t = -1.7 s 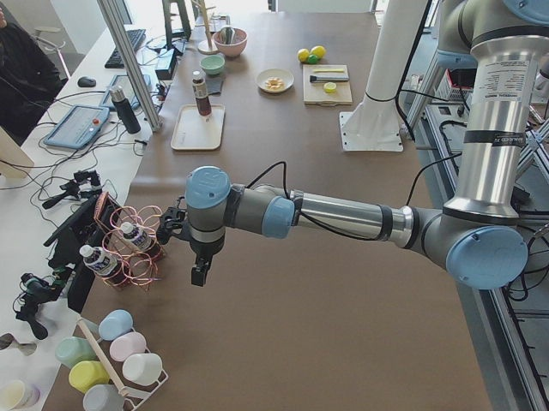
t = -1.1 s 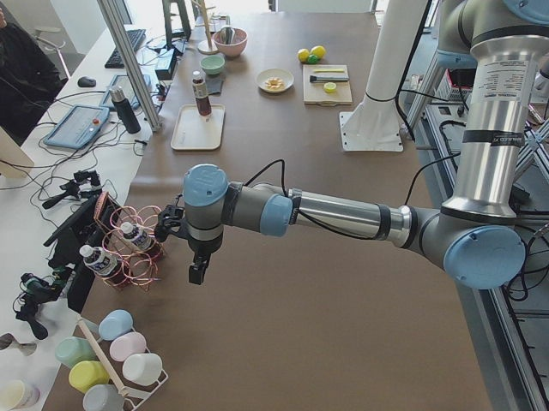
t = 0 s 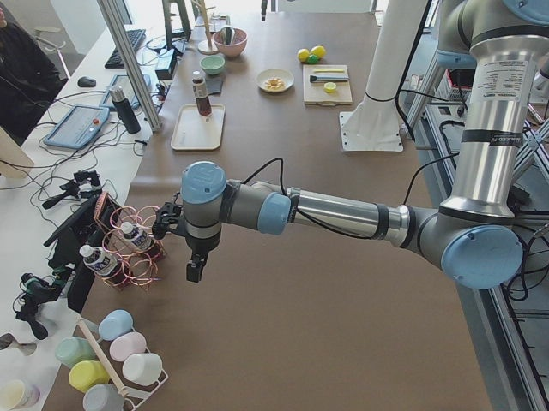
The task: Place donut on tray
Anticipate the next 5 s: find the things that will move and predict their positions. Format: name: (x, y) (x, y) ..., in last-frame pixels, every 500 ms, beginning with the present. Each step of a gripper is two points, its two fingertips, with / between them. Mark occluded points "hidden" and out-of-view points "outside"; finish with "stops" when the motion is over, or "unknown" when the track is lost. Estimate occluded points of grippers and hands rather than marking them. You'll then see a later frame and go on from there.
cream round plate: (274, 80) (274, 80) (274, 80) (274, 80) (274, 80) (274, 80) (274, 80) (267, 77) (260, 73) (257, 80) (256, 87)
glazed donut: (274, 83) (274, 83) (274, 83) (274, 83) (273, 83) (271, 83) (269, 82) (263, 78) (256, 75) (253, 82) (251, 89)
robot's left gripper: (197, 278)/(209, 248) (196, 280)/(208, 251) (196, 282)/(208, 252) (196, 283)/(208, 253) (196, 283)/(208, 253) (195, 278)/(207, 249) (188, 264)/(203, 237) (185, 261)/(201, 235) (178, 261)/(194, 235) (176, 265)/(192, 239) (178, 251)/(193, 227)
robot's right gripper: (265, 23)/(266, 16) (267, 41)/(267, 35) (271, 57)/(270, 51) (272, 68)/(272, 63) (274, 72)/(274, 66) (274, 72)/(274, 70) (274, 70)/(274, 70) (271, 64)/(271, 64) (262, 64)/(262, 64) (253, 70)/(253, 69) (261, 78)/(261, 78)

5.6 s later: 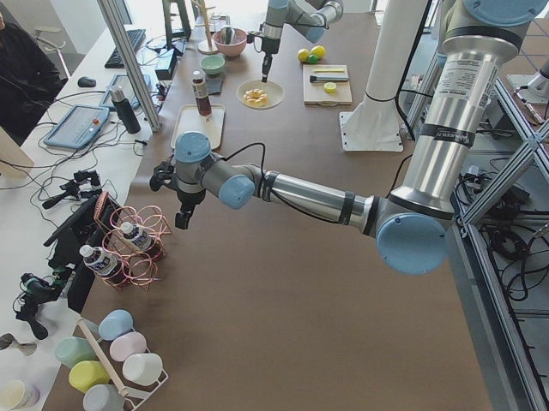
robot's left gripper: (198, 195)/(207, 174) (228, 149)/(232, 128) (242, 136)/(245, 116) (249, 129)/(251, 110) (256, 125)/(258, 112) (259, 122)/(260, 113) (261, 119)/(262, 114) (261, 118)/(261, 116) stops

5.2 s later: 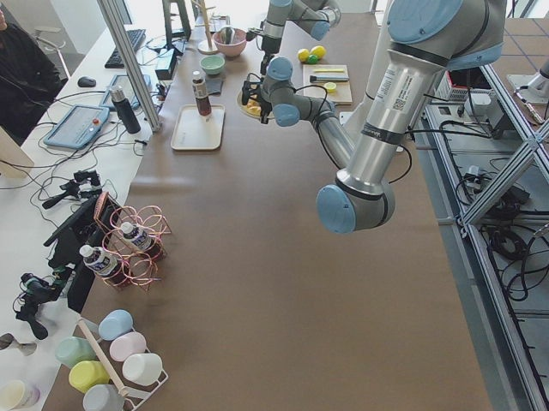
cream round plate: (261, 104) (261, 106) (262, 108) (261, 111) (260, 114) (255, 121) (248, 126) (238, 126) (227, 124) (214, 118) (202, 115)
glazed donut: (258, 106) (259, 108) (259, 110) (259, 112) (259, 116) (255, 123) (248, 128) (239, 128) (228, 126) (214, 120) (202, 116)
robot's left gripper: (261, 121)/(262, 120) (262, 122)/(262, 122) (261, 124)/(262, 123) (260, 128)/(261, 128) (260, 131)/(261, 130) (257, 137)/(257, 137) (251, 145)/(251, 145) (247, 146)/(247, 145) (228, 139)/(228, 138) (215, 130)/(215, 129) (205, 130)/(205, 129)
robot's right gripper: (262, 82)/(264, 80) (261, 81)/(263, 79) (261, 81)/(263, 79) (259, 80)/(263, 76) (258, 79)/(263, 74) (256, 72)/(262, 65) (255, 64)/(260, 56) (254, 50)/(257, 41) (253, 42)/(255, 33) (258, 37)/(260, 28) (262, 35)/(264, 27)

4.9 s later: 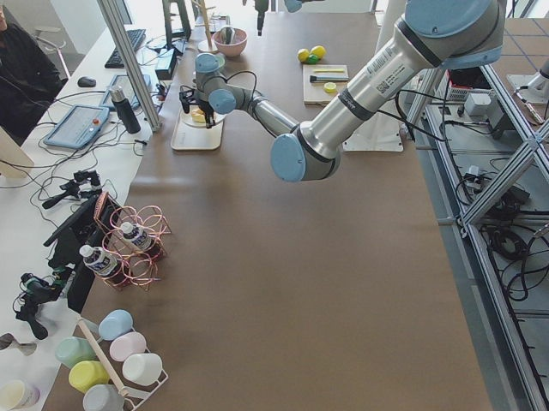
cream round plate: (202, 114) (201, 119) (199, 124) (197, 129) stops
glazed donut: (202, 116) (200, 120) (197, 125) (195, 129) stops
robot's left gripper: (207, 129)/(207, 128) (201, 133)/(201, 132) (206, 136)/(205, 136) (206, 140)/(204, 135) (208, 140)/(202, 125) (215, 147)/(211, 130) (231, 157)/(229, 140) (227, 201)/(230, 181) (224, 258)/(229, 232) (229, 280)/(233, 253) (231, 296)/(234, 268)
robot's right gripper: (262, 36)/(263, 28) (262, 34)/(263, 26) (261, 34)/(263, 26) (261, 34)/(262, 26) (260, 32)/(262, 25) (260, 26)/(260, 18) (263, 16)/(262, 8) (268, 11)/(266, 3) stops

